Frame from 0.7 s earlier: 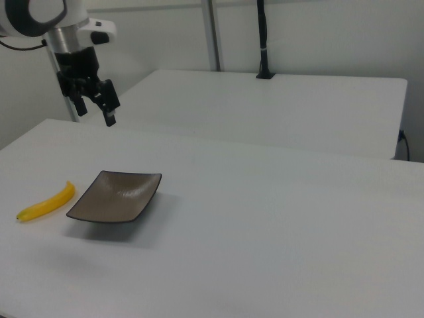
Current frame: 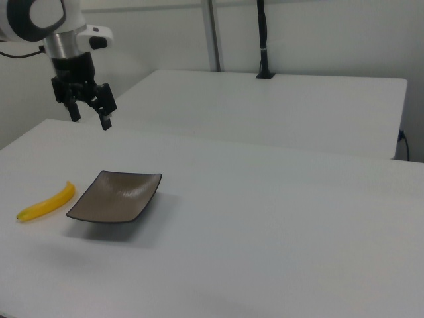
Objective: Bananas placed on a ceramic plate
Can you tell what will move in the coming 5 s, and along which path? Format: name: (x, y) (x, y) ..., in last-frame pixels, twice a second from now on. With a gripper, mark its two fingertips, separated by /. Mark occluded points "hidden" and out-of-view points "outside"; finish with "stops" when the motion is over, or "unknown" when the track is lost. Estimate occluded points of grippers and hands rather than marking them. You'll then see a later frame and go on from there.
yellow banana: (48, 204) (48, 204) (48, 204) (48, 204) (48, 204) (48, 204) (48, 204) (48, 204) (47, 203) (46, 201) (39, 177)
gripper: (106, 127)/(78, 120) (60, 118)/(34, 112) (16, 130)/outside (29, 155)/(9, 148) (44, 174)/(25, 168) (56, 190)/(38, 185) (61, 201)/(44, 196) (63, 203)/(49, 199) (60, 205)/(54, 203) (60, 201)/(54, 199) (46, 162)/(40, 160)

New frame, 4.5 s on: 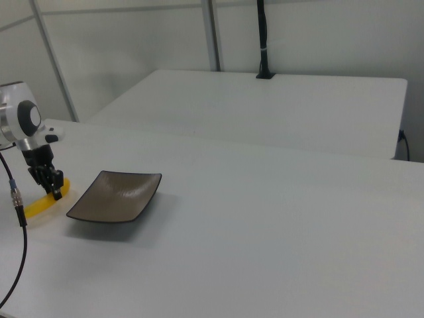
yellow banana: (46, 201) (39, 175) (31, 148) (26, 123) (57, 151) (85, 175) (103, 191) (108, 195) (113, 200) stops
gripper: (59, 199)/(53, 197) (44, 158)/(38, 155) (31, 123)/(23, 121) (47, 115)/(37, 113) (87, 139)/(77, 137) (106, 174)/(96, 171) (121, 190)/(112, 186) (128, 197)/(120, 193) (128, 199)/(119, 194) (135, 201)/(113, 188) (128, 170)/(104, 156)

